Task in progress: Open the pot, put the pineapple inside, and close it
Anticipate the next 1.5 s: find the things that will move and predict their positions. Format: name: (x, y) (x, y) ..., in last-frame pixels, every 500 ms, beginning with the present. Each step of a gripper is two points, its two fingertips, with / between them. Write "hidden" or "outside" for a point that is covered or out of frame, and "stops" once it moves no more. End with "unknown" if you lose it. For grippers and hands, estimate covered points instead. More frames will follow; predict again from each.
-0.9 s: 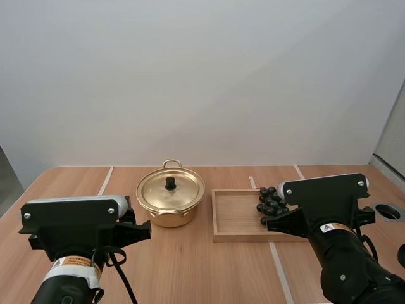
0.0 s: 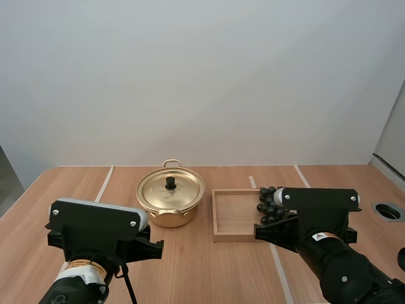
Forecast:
robot's left gripper: (103, 213)/(143, 217) (118, 217)/(122, 217) (114, 218)/(114, 218) (110, 218)/(110, 218)
robot's right gripper: (290, 220)/(290, 220) (281, 213)/(281, 213) (300, 224)/(300, 224) (301, 225)/(301, 225)

